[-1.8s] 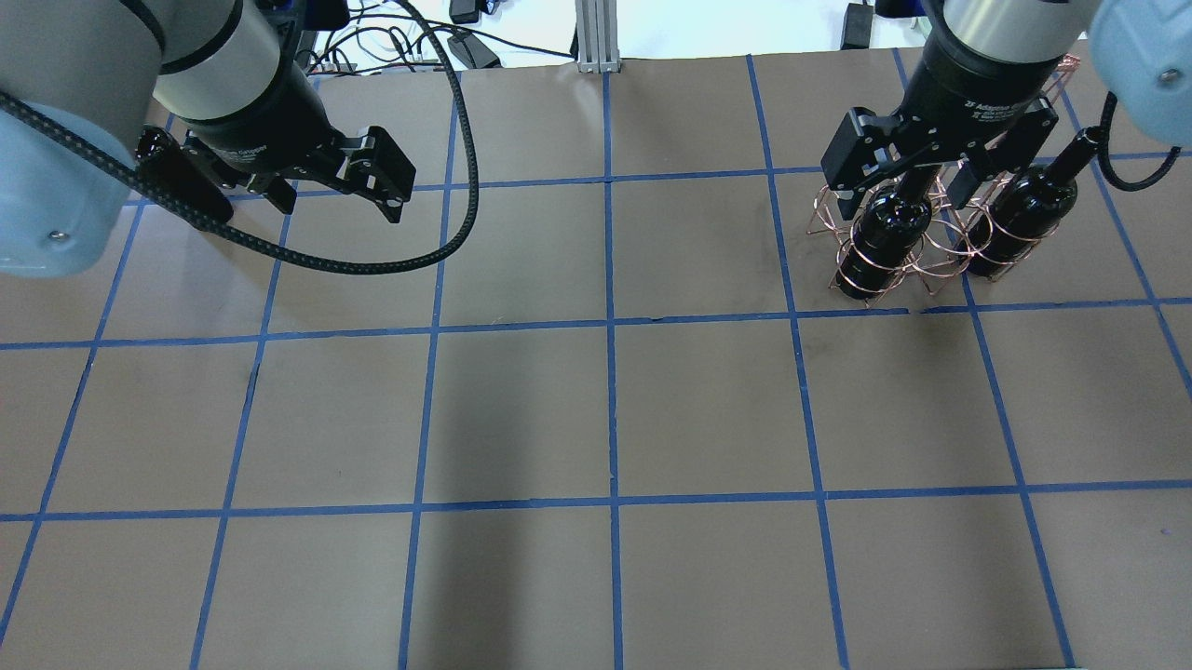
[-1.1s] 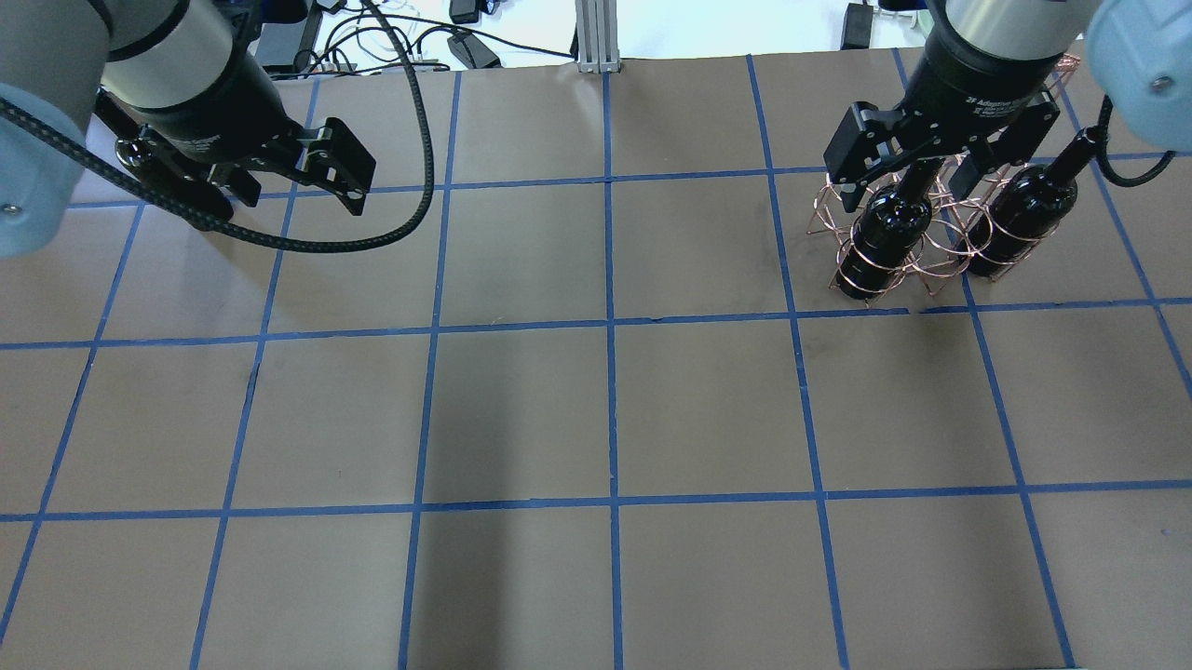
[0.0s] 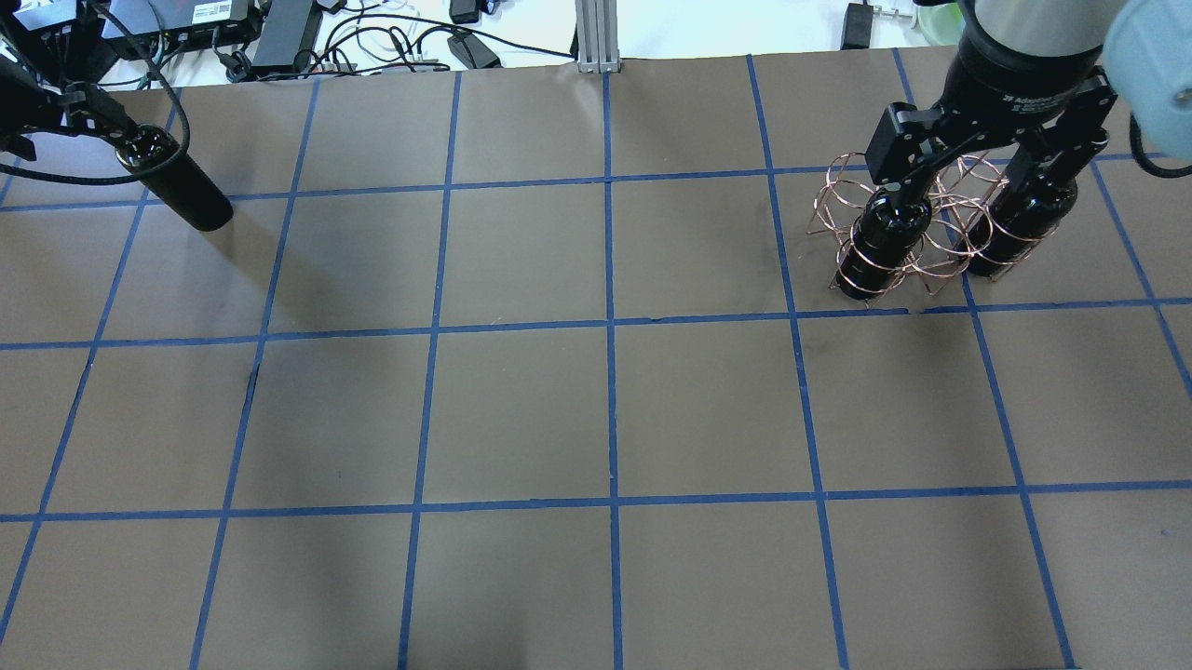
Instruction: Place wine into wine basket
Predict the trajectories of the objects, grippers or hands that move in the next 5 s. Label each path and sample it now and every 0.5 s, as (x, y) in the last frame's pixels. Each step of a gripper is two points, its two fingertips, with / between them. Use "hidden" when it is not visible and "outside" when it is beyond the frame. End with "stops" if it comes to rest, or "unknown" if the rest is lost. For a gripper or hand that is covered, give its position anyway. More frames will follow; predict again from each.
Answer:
dark wine bottle: (170, 173) (170, 173) (170, 173) (170, 173) (170, 173) (170, 173) (167, 172) (164, 166) (241, 180) (353, 216) (468, 255)
robot's left gripper: (34, 149)/(118, 137) (65, 142)/(132, 130) (74, 111)/(139, 106) (74, 113)/(139, 113) (74, 111)/(136, 111) (85, 106)/(142, 105) (100, 106)/(129, 107) (101, 98)/(126, 100) (185, 106)/(211, 107) (319, 146)/(346, 143) (430, 185)/(459, 184)
robot's right gripper: (899, 199)/(1009, 181) (899, 208)/(1008, 191) (896, 215)/(1004, 198) (886, 218)/(992, 203) (860, 220)/(964, 211) (858, 229)/(964, 221) (860, 222)/(968, 213) stops

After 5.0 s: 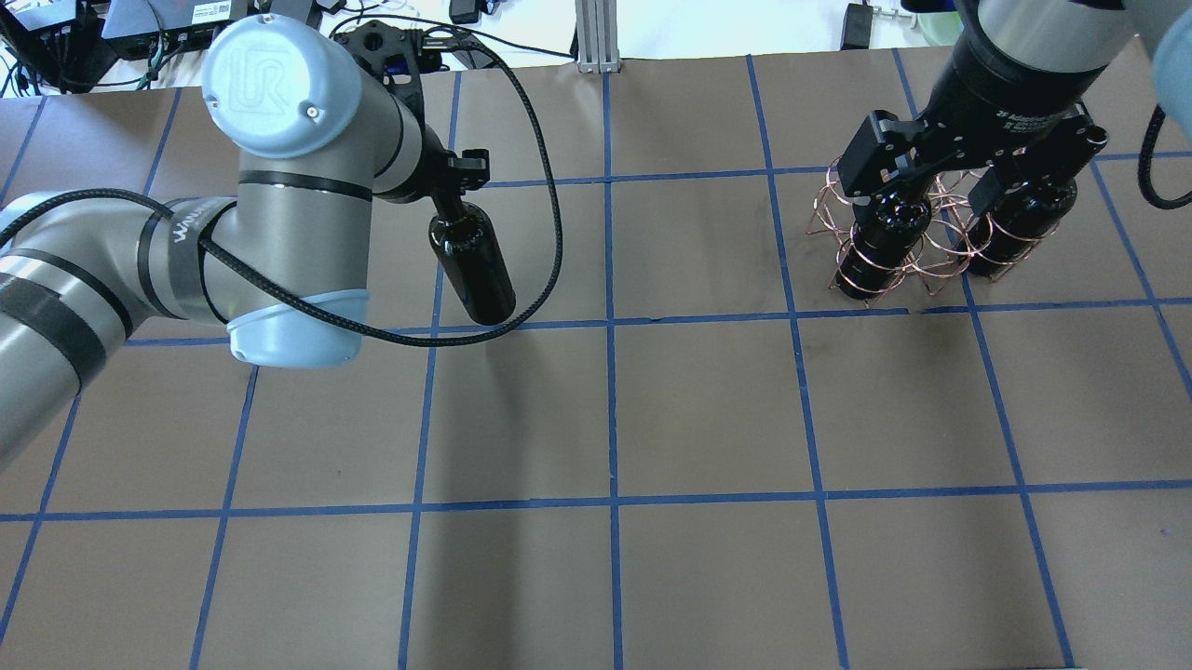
dark wine bottle: (469, 255) (483, 275) (492, 289) (495, 289) (497, 289) (497, 287) (499, 291) stops
robot's left gripper: (431, 186)/(460, 184) (458, 218)/(487, 217) (461, 226)/(489, 224) (462, 228)/(491, 225) (463, 225)/(492, 222) (464, 221)/(492, 218) (466, 225)/(493, 222) (460, 223)/(501, 219) (429, 206)/(511, 198) (357, 170)/(445, 156) (226, 179)/(315, 163)
robot's right gripper: (863, 216)/(970, 207) (870, 221)/(977, 212) (871, 225)/(980, 216) (873, 228)/(981, 219) (878, 235)/(988, 226) (879, 238)/(989, 229) (875, 237)/(984, 228) (871, 231)/(978, 222) (877, 228)/(986, 219) (881, 206)/(991, 195) (846, 201)/(947, 194)

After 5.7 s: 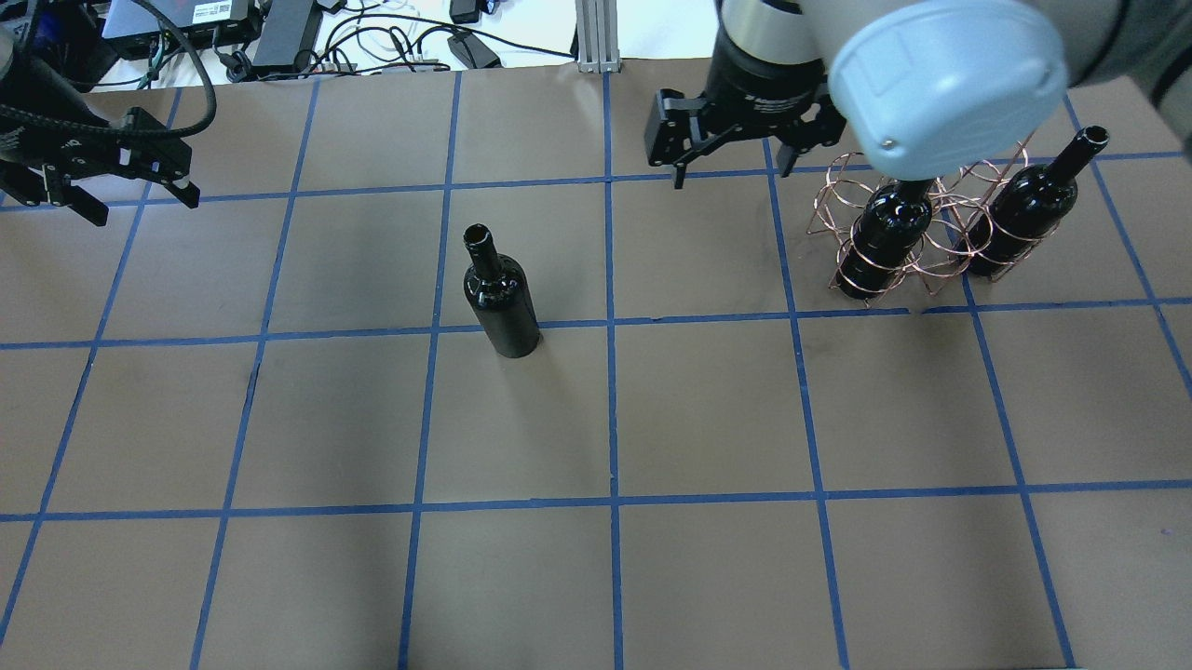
dark wine bottle: (501, 298) (501, 298) (501, 298) (501, 298) (501, 298) (500, 298) (499, 298) (498, 298) (491, 295) (550, 267) (645, 225)
robot's left gripper: (109, 218)/(194, 201) (113, 226)/(197, 210) (126, 242)/(208, 225) (136, 253)/(216, 236) (136, 253)/(216, 237) (136, 254)/(216, 237) (136, 255)/(216, 238) (133, 256)/(213, 239) (133, 257)/(212, 240) (144, 251)/(224, 234) (192, 228)/(278, 213)
robot's right gripper: (682, 179)/(778, 170) (562, 186)/(656, 181) (505, 216)/(595, 216) (468, 229)/(557, 230) (446, 235)/(531, 238) (450, 248)/(531, 250) (457, 255)/(528, 257) (470, 260)/(514, 261) (472, 259)/(500, 259) (487, 244)/(515, 242) (582, 192)/(612, 186)

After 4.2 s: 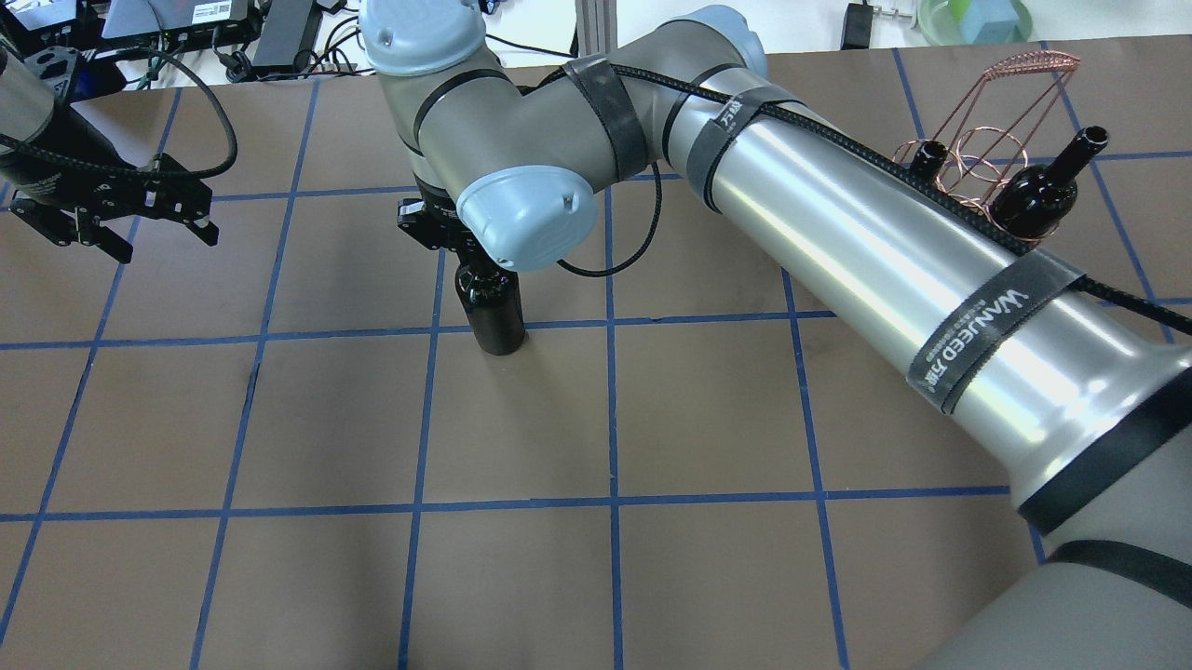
dark wine bottle: (488, 294) (583, 252) (677, 210) (795, 197) (918, 191) (1022, 188) (1015, 175) (1007, 163) (999, 150) (992, 158) (985, 168)
robot's left gripper: (135, 256)/(214, 239) (151, 246)/(232, 229) (226, 222)/(314, 209) (329, 207)/(424, 211) (329, 179)/(433, 187) (266, 162)/(369, 156) (252, 159)/(350, 144) (258, 175)/(353, 163) (264, 183)/(358, 172) stops
robot's right gripper: (471, 257)/(500, 256) (507, 231)/(536, 228) (639, 168)/(670, 160) (829, 108)/(862, 98) (924, 121)/(960, 108) (1043, 116)/(1078, 101) (1089, 82)/(1121, 66) (1052, 72)/(1080, 56) (1026, 90)/(1052, 75) (1013, 104)/(1038, 90) (1007, 114)/(1032, 100)

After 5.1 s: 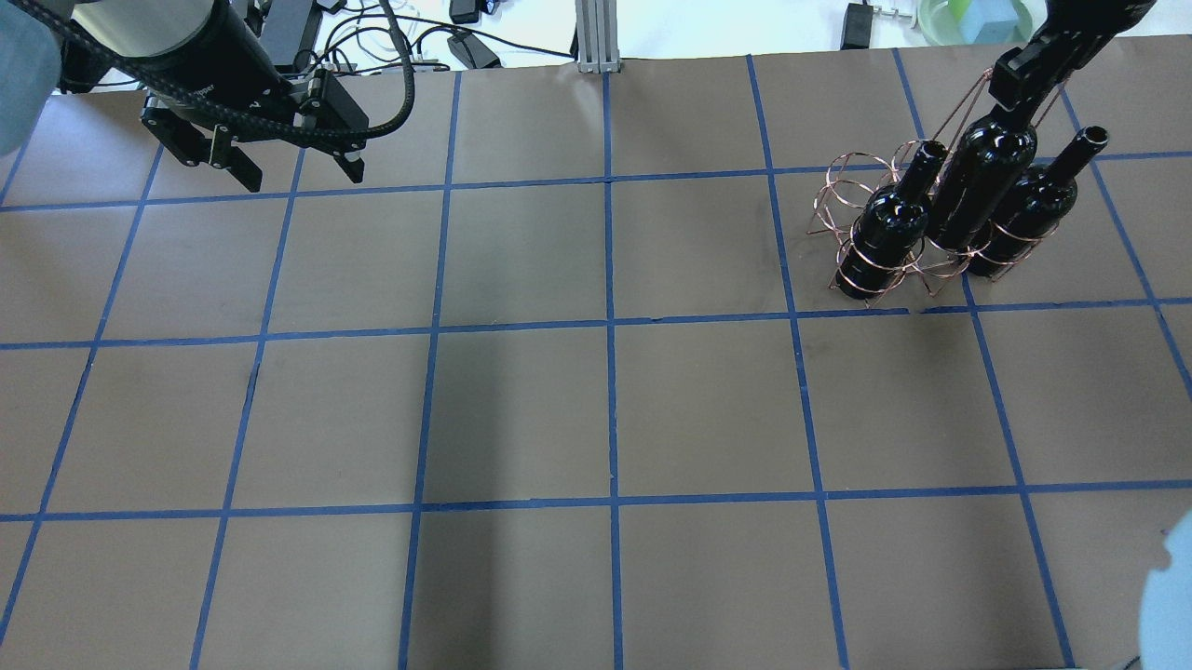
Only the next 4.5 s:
dark wine bottle: (983, 171) (977, 180) (971, 188) (965, 197) (955, 209) (952, 215) stops
robot's right gripper: (1005, 116)/(1029, 102) (995, 125)/(1018, 111) (986, 139)/(1007, 124) (981, 149)/(1001, 135) (974, 164)/(994, 150) (972, 173)/(992, 160) (974, 169)/(1005, 149) (999, 151)/(1072, 113) (985, 140)/(1095, 133) (890, 149)/(1004, 155)

